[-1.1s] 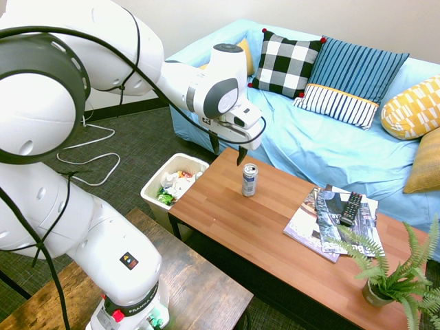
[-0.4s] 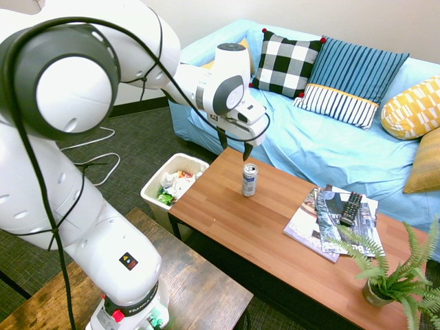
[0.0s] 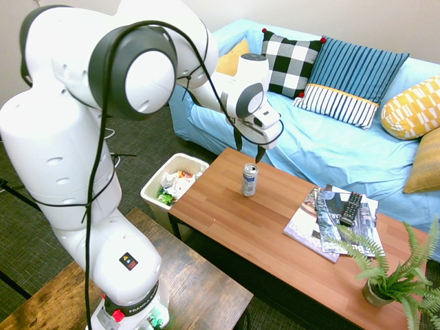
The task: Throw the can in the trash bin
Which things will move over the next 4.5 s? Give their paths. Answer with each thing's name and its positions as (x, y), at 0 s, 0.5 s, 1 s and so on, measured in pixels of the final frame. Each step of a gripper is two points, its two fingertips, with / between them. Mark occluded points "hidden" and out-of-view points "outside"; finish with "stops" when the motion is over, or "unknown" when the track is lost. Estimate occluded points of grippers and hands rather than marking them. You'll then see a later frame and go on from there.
silver and blue drink can: (250, 180) (250, 180) (250, 180) (250, 180) (250, 180) (249, 179) (250, 173) (220, 133) (197, 130) (178, 138)
gripper: (258, 162)/(242, 150) (263, 166)/(249, 156) (260, 173)/(246, 163) (260, 179)/(247, 169) (257, 183)/(244, 173) (257, 182)/(243, 172) (254, 177)/(247, 171) (222, 128)/(214, 125) (188, 128)/(181, 127) (180, 138)/(173, 137)

